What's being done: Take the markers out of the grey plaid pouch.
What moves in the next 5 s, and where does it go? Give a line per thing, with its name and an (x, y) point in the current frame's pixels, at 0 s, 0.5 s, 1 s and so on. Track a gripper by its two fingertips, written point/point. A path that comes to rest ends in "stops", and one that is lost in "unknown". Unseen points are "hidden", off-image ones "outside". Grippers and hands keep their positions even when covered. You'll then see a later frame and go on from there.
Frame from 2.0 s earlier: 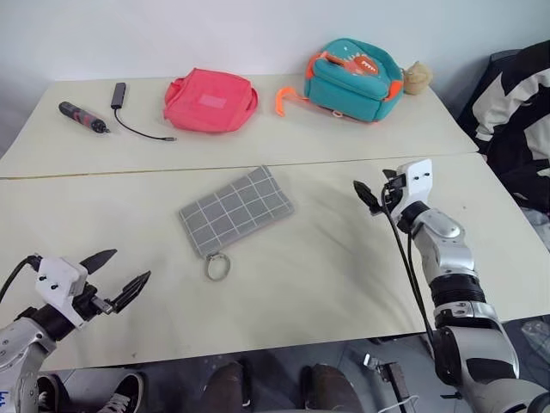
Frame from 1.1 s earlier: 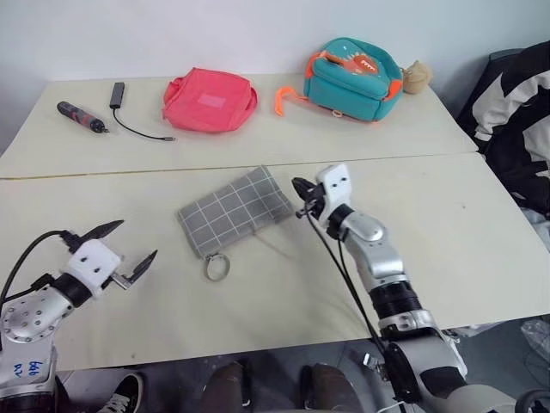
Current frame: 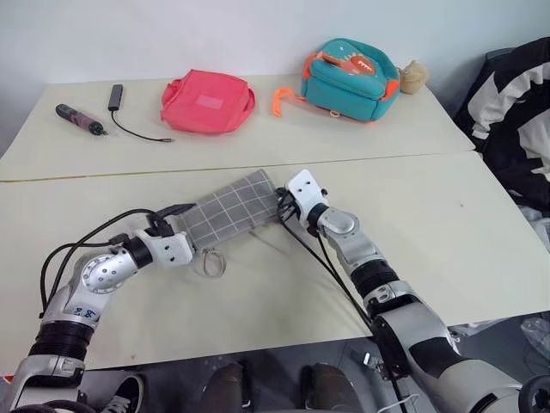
grey plaid pouch: (232, 213) (235, 205) (246, 202) (260, 201) (266, 200) (264, 202) (263, 205) (259, 206) (256, 207) (268, 207) (277, 208)
left gripper: (197, 204)/(198, 239) (205, 219)/(201, 226) (219, 216)/(215, 223) (236, 213)/(232, 221) (242, 210)/(239, 217) (241, 213)/(238, 220) (235, 216)/(231, 221) (228, 217)/(225, 222) (221, 218)/(218, 222) (229, 215)/(229, 219) (240, 216)/(240, 220)
right gripper: (272, 198)/(276, 189) (279, 197)/(283, 188) (277, 213)/(293, 192) (250, 262)/(264, 240) (244, 253)/(250, 244) (261, 246)/(264, 242) (284, 236)/(288, 229) (304, 227)/(311, 214) (324, 219)/(333, 200) (295, 216)/(299, 209) (290, 213)/(292, 210)

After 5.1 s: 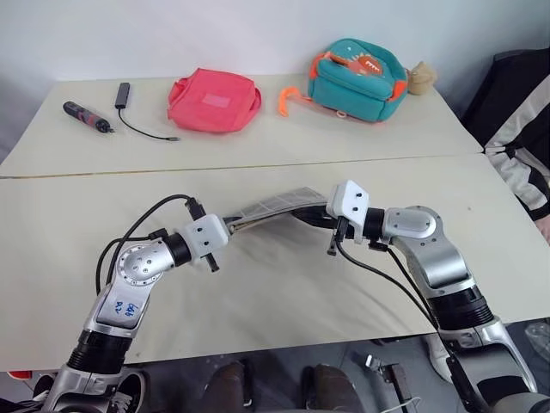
grey plaid pouch: (278, 208) (283, 211) (291, 213) (288, 213) (288, 215) (294, 218) (301, 216) (301, 217) (299, 217) (302, 208) (298, 205)
left gripper: (242, 217)/(242, 220) (248, 216)/(247, 220) (258, 220)/(258, 230) (249, 220)/(251, 231) (247, 221)/(250, 231) (255, 225)/(259, 236) (260, 220)/(264, 231) (261, 223)/(266, 233) (261, 229)/(266, 236) (263, 225)/(268, 231) (268, 223)/(272, 229)
right gripper: (290, 213)/(293, 209) (267, 219)/(272, 216) (273, 220)/(279, 212) (265, 216)/(275, 205) (260, 218)/(271, 207) (261, 225)/(272, 213) (269, 221)/(279, 210) (271, 221)/(279, 211) (270, 224)/(277, 214) (274, 219)/(280, 210) (276, 216)/(282, 205)

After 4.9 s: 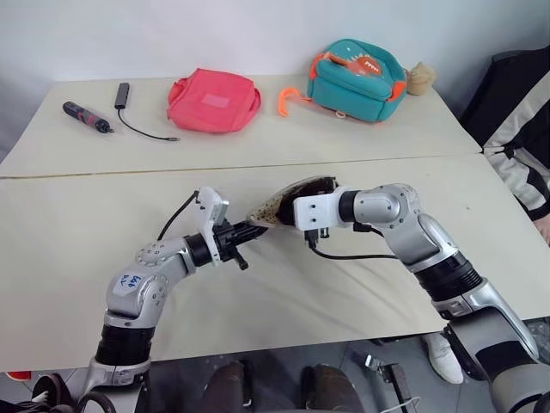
grey plaid pouch: (297, 204) (300, 207) (300, 204) (303, 199) (306, 200) (302, 210) (301, 207) (300, 207) (297, 210) (290, 207) (284, 200)
black marker with red cap: hidden hidden hidden hidden hidden hidden hidden hidden (308, 211) (310, 200) (412, 202)
left gripper: (266, 222)/(269, 227) (271, 226)/(276, 232) (268, 221)/(272, 227) (268, 214)/(272, 220) (273, 213)/(278, 219) (265, 219)/(266, 228) (261, 210)/(263, 220) (261, 213)/(265, 221) (259, 215)/(264, 222) (253, 211)/(260, 217) (241, 212)/(246, 217)
right gripper: (275, 215)/(281, 204) (276, 218)/(283, 208) (277, 215)/(283, 207) (282, 209)/(287, 203) (286, 212)/(291, 206) (280, 217)/(284, 212) (278, 210)/(281, 205) (282, 213)/(284, 206) (285, 215)/(287, 205) (297, 209)/(299, 194) (410, 213)/(417, 203)

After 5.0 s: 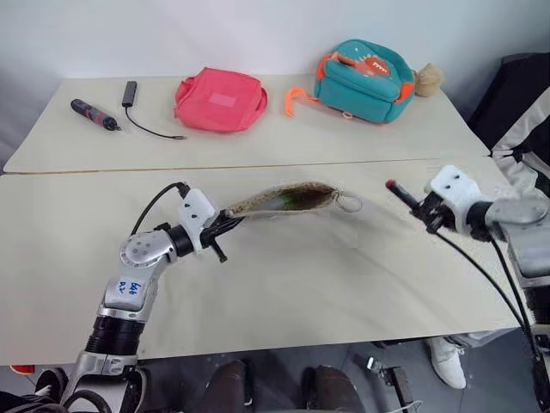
grey plaid pouch: (284, 200) (284, 201) (289, 203) (292, 200) (311, 206) (317, 207) (313, 209) (306, 208) (294, 209) (283, 202) (279, 200)
black marker with red cap: (412, 202) (400, 218) (412, 206) hidden (409, 208) (409, 208) (409, 208) (409, 208) hidden (409, 208) (412, 210)
green highlighter: (278, 202) (278, 202) hidden hidden hidden hidden hidden hidden (303, 213) (323, 175) (370, 202)
left gripper: (241, 212)/(246, 217) (242, 213)/(247, 218) (246, 213)/(251, 218) (251, 207)/(256, 213) (273, 219)/(278, 227) (280, 222)/(285, 230) (278, 230)/(284, 237) (277, 228)/(282, 236) (255, 216)/(260, 222) (241, 211)/(246, 215) (237, 208)/(243, 213)
right gripper: (410, 213)/(417, 203) (393, 234)/(411, 215) (323, 169)/(343, 135) (268, 204)/(276, 194) (275, 216)/(282, 205) (277, 222)/(286, 209) (273, 225)/(280, 214) (272, 222)/(277, 213) (287, 218)/(289, 206) (311, 171)/(315, 155) (351, 199)/(361, 182)

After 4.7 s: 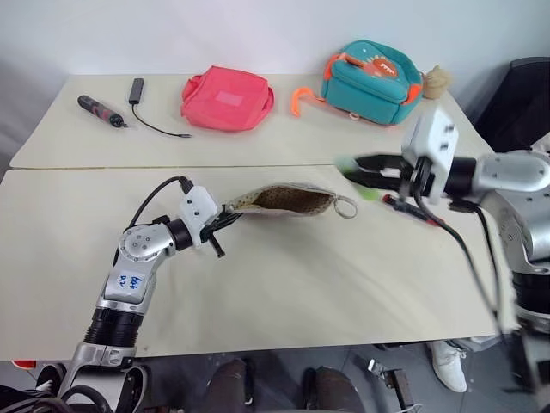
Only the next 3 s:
grey plaid pouch: (280, 200) (279, 199) (258, 180) (199, 165) (149, 188) (141, 196) (139, 198)
black marker with red cap: (413, 211) (411, 209) (409, 208) hidden (407, 207) (401, 206) (399, 206)
green highlighter: (358, 179) (378, 217) (389, 239) hidden hidden hidden (379, 234)
left gripper: (238, 209)/(243, 213) (237, 208)/(242, 213) (223, 193)/(228, 197) (175, 183)/(180, 185) (136, 213)/(151, 215) (142, 231)/(172, 242) (148, 232)/(180, 258)
right gripper: (343, 175)/(350, 160) (356, 215)/(369, 197) (339, 229)/(354, 206) (291, 217)/(304, 189) (278, 221)/(292, 193) (308, 215)/(325, 192) (350, 206)/(371, 189)

